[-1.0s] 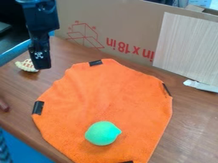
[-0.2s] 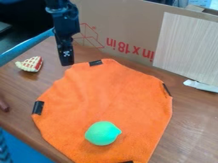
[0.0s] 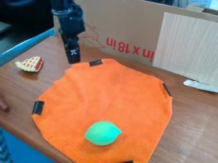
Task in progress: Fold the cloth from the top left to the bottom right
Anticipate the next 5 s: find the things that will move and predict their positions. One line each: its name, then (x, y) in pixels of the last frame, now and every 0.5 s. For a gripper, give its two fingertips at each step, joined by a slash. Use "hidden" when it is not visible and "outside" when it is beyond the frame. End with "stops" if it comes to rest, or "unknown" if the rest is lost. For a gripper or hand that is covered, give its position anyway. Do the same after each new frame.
orange cloth with black tape: (103, 111) (103, 111) (103, 111) (102, 111) (101, 108) (100, 103) (99, 101) (100, 106) (100, 114) (100, 117) (100, 118)
green toy lime: (103, 133) (103, 133) (103, 133) (102, 133) (102, 129) (100, 122) stops
black robot gripper: (75, 63)/(72, 58) (84, 59)/(81, 53) (89, 62)/(86, 54) (93, 69)/(90, 61) (92, 66)/(91, 63) (91, 63)/(89, 60) (87, 61)/(85, 58) (84, 75)/(84, 71) (80, 100)/(83, 95) (73, 127)/(78, 121) (71, 152)/(76, 144)

